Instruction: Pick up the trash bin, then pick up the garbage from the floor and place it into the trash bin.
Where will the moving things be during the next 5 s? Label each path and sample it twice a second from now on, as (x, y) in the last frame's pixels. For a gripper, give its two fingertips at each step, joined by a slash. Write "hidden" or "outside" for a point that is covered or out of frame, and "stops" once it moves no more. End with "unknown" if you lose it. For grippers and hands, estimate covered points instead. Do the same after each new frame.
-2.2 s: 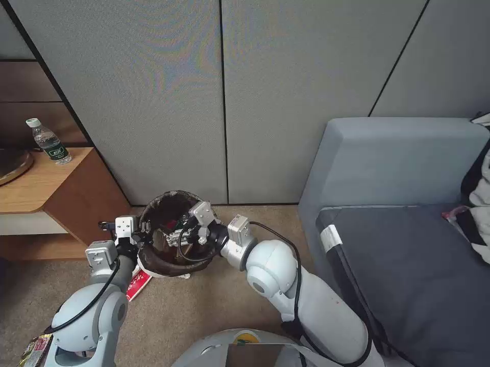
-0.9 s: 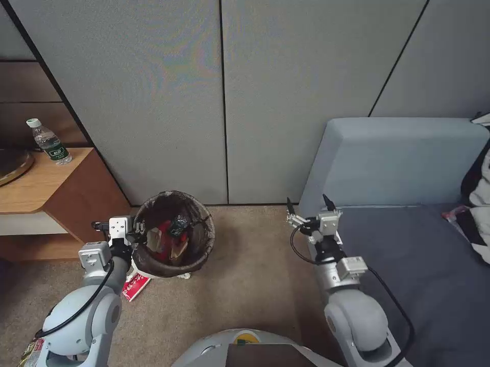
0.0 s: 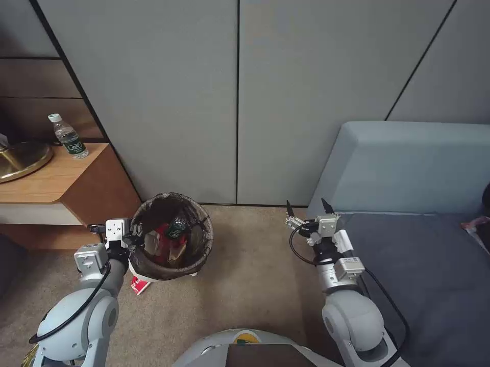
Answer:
trash bin with dark liner: (171, 237) (170, 236) (169, 235) (169, 235) (168, 235) (168, 235) (168, 233) (167, 230) (167, 227) stops
crumpled white tissue: (189, 270) (201, 265) (213, 262) (225, 259) (238, 257) (256, 258) (273, 260) (279, 261) stops
flattened red paper cup: (142, 279) (155, 271) (172, 261) (189, 252) (206, 244) (225, 242) (243, 241) (248, 241) stops
robot's left gripper: (138, 214)/(140, 214) (137, 213)/(140, 213) (136, 212)/(139, 212) (135, 211)/(138, 211) (134, 213)/(137, 212) (133, 213)/(136, 213) (132, 213)/(135, 212) (130, 209)/(133, 209) (131, 206)/(134, 206) (129, 204)/(131, 203) (128, 203)/(131, 203)
robot's right gripper: (320, 200)/(288, 203) (316, 203)/(284, 205) (313, 209)/(281, 211) (311, 213)/(280, 215) (307, 215)/(276, 217) (306, 215)/(276, 217) (304, 215)/(274, 217) (302, 219)/(276, 223) (293, 237)/(271, 241) (284, 254)/(263, 258) (280, 254)/(260, 257)

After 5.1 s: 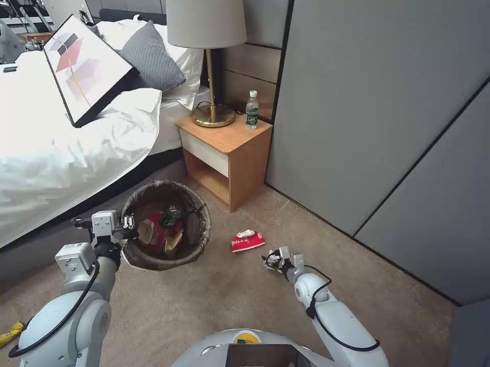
trash bin with dark liner: (166, 226) (166, 226) (166, 226) (167, 226) (167, 228) (169, 229) (173, 228) (175, 227) (177, 228) (176, 229) (172, 230)
crumpled white tissue: (279, 261) (279, 261) (279, 261) (277, 260) (284, 244) (281, 211) (240, 185) (195, 201) (183, 223) (183, 232) (184, 233)
robot's left gripper: (128, 204)/(131, 204) (128, 205)/(131, 204) (129, 204)/(132, 204) (129, 205)/(132, 205) (130, 206)/(133, 206) (132, 207)/(135, 207) (137, 207)/(140, 206) (140, 206)/(143, 206) (141, 207)/(144, 206) (141, 208)/(143, 207) (137, 208)/(140, 208)
robot's right gripper: (281, 254)/(261, 258) (284, 259)/(264, 262) (285, 263)/(267, 266) (281, 264)/(271, 265) (282, 257)/(282, 257) (286, 215)/(285, 215) (242, 192)/(242, 192) (192, 215)/(192, 215) (185, 219)/(173, 230) (194, 208)/(166, 230) (231, 184)/(202, 202)

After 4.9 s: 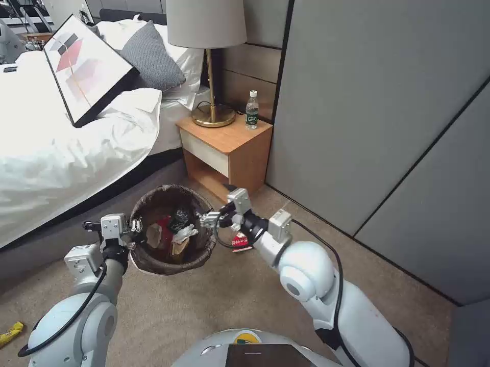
robot's right gripper: (221, 187)/(192, 206) (257, 178)/(230, 193) (272, 194)/(251, 208) (270, 216)/(253, 231) (263, 223)/(249, 240) (256, 225)/(242, 242) (254, 229)/(240, 244) (256, 228)/(242, 242) (257, 228)/(242, 241) (253, 230)/(242, 239) (247, 234)/(244, 236)

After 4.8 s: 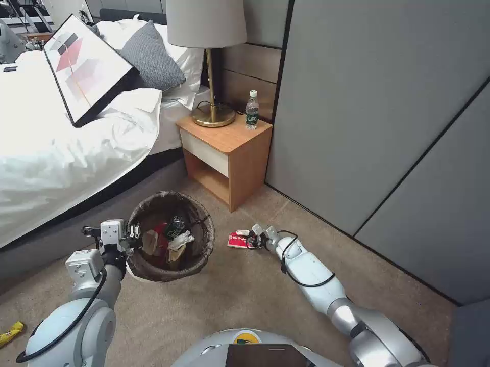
flattened red paper cup: (244, 239) (243, 238) (245, 215) (239, 184) (193, 184) (179, 215) (177, 230) (177, 232) stops
robot's right gripper: (249, 232)/(243, 237) (247, 235)/(246, 236) (250, 216)/(249, 216) (253, 177)/(252, 177) (208, 180)/(207, 181) (186, 204)/(183, 206) (187, 206)/(170, 223) (218, 179)/(188, 200) (279, 174)/(248, 183) (318, 185)/(287, 190) (321, 187)/(289, 192)

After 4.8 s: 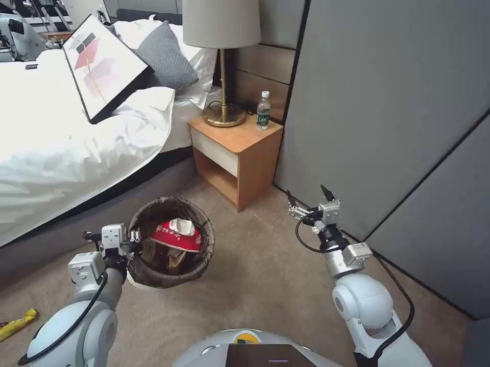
colorful foil snack wrapper: hidden hidden (203, 230) (217, 227) (232, 226) (246, 226) (252, 227) (253, 233) (254, 244) (255, 254) (255, 255)
robot's right gripper: (321, 187)/(289, 192) (321, 187)/(289, 192) (321, 188)/(289, 193) (320, 189)/(289, 193) (319, 189)/(288, 193) (319, 189)/(288, 194) (319, 191)/(288, 195) (319, 191)/(288, 196) (319, 191)/(288, 196) (316, 192)/(286, 197) (294, 203)/(271, 216)

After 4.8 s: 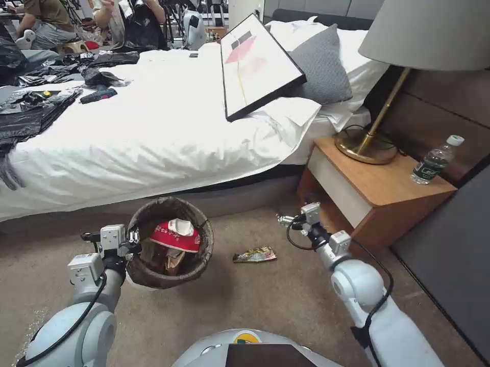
colorful foil snack wrapper: (255, 255) (255, 255) (255, 255) (255, 255) (255, 256) (255, 256) (253, 258) (250, 259) (252, 243) (254, 223) (243, 185)
robot's right gripper: (302, 194)/(275, 204) (284, 214)/(265, 228) (275, 234)/(260, 250) (264, 241)/(249, 257) (259, 252)/(246, 267) (263, 253)/(250, 268) (259, 255)/(251, 264) (255, 260)/(254, 261) (255, 259)/(255, 259) (261, 228)/(261, 228) (257, 186)/(257, 186)

